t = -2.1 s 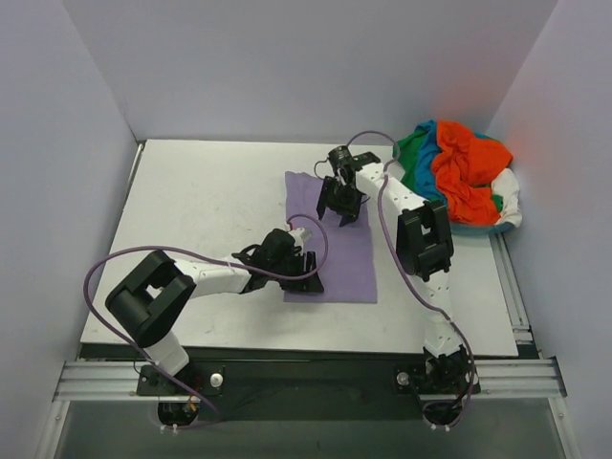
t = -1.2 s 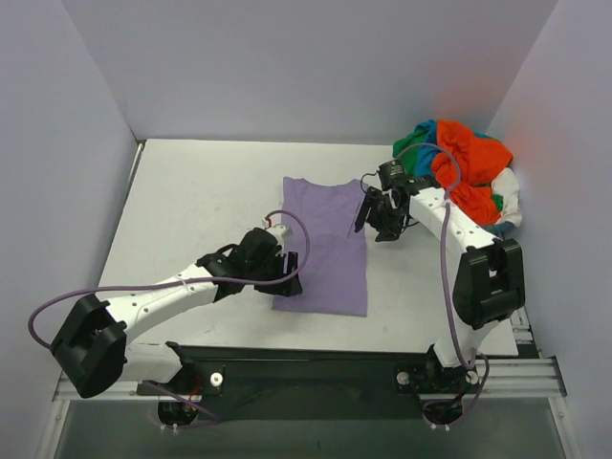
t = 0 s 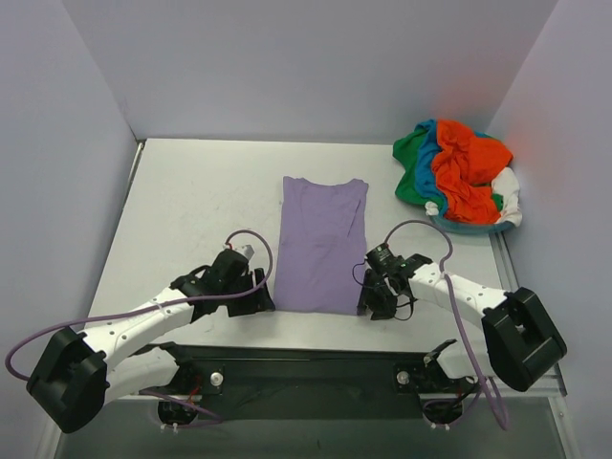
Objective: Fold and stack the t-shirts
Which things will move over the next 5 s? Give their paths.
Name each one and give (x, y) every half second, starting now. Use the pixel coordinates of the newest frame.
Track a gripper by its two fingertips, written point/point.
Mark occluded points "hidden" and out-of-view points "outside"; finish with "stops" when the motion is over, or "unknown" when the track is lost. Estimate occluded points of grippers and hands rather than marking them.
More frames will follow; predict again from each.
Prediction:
purple t-shirt: (322, 249) (322, 249) (322, 249) (322, 249) (322, 249) (320, 251) (319, 263) (315, 278) (321, 274) (328, 267) (327, 264)
robot's left gripper: (255, 311)/(274, 308) (254, 313)/(273, 309) (257, 315)/(273, 312) (266, 308)/(278, 306) (276, 307)/(276, 307) (271, 307)/(271, 307) (265, 313)/(265, 313) (253, 311)/(253, 311) (268, 280)/(268, 280) (276, 260)/(276, 260) (272, 251)/(272, 251)
robot's right gripper: (359, 313)/(372, 318) (358, 313)/(367, 316) (360, 314)/(366, 316) (360, 314)/(365, 316) (360, 314)/(365, 315) (364, 313)/(368, 314) (367, 322)/(371, 323) (371, 316)/(376, 317) (382, 280)/(387, 281) (386, 251)/(391, 252) (375, 231)/(380, 232)

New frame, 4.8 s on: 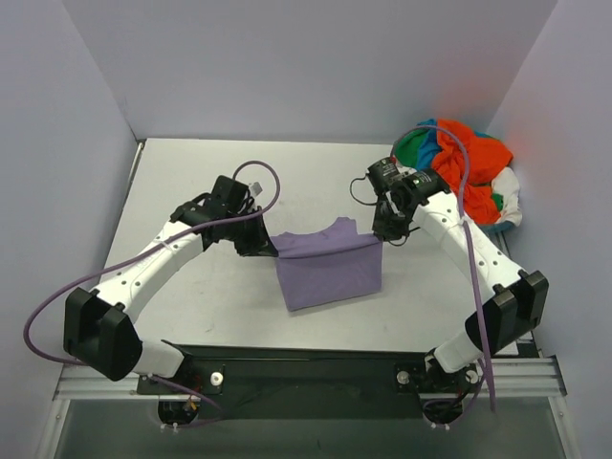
purple t-shirt: (328, 265) (327, 263) (326, 262) (323, 261) (321, 260) (321, 260) (321, 260) (319, 259) (292, 242) (255, 218) (216, 197)
robot's left gripper: (276, 254)/(276, 254) (272, 251)/(272, 251) (274, 243)/(274, 243) (269, 239)/(269, 239) (254, 244)/(270, 237) (260, 266)/(276, 257) (270, 258)/(284, 249) (280, 253)/(280, 253) (266, 234)/(266, 234) (221, 205)/(221, 205) (180, 181)/(180, 181)
robot's right gripper: (382, 238)/(387, 239) (371, 228)/(375, 228) (368, 223)/(373, 223) (362, 221)/(366, 221) (356, 220)/(381, 221) (349, 231)/(375, 233) (348, 247)/(374, 249) (349, 248)/(375, 250) (356, 242)/(382, 245) (350, 228)/(376, 232) (337, 207)/(362, 212)

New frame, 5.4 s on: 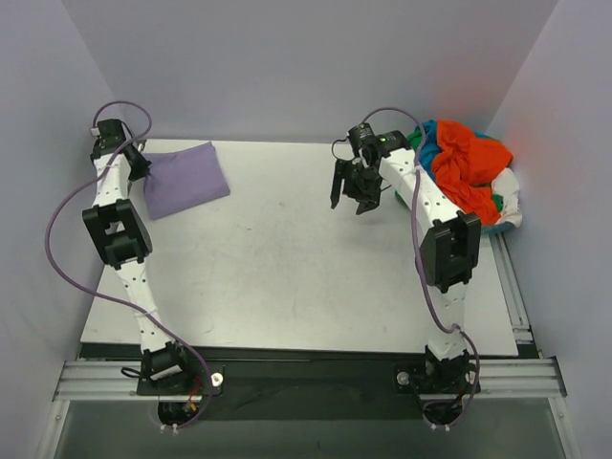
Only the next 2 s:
robot's left gripper: (147, 174)/(147, 174) (139, 185)/(155, 173) (144, 179)/(168, 167) (187, 211)/(217, 202) (202, 253)/(234, 243)
robot's right gripper: (333, 207)/(357, 213) (329, 204)/(354, 210) (333, 211)/(359, 216) (344, 231)/(371, 235) (360, 266)/(388, 268)

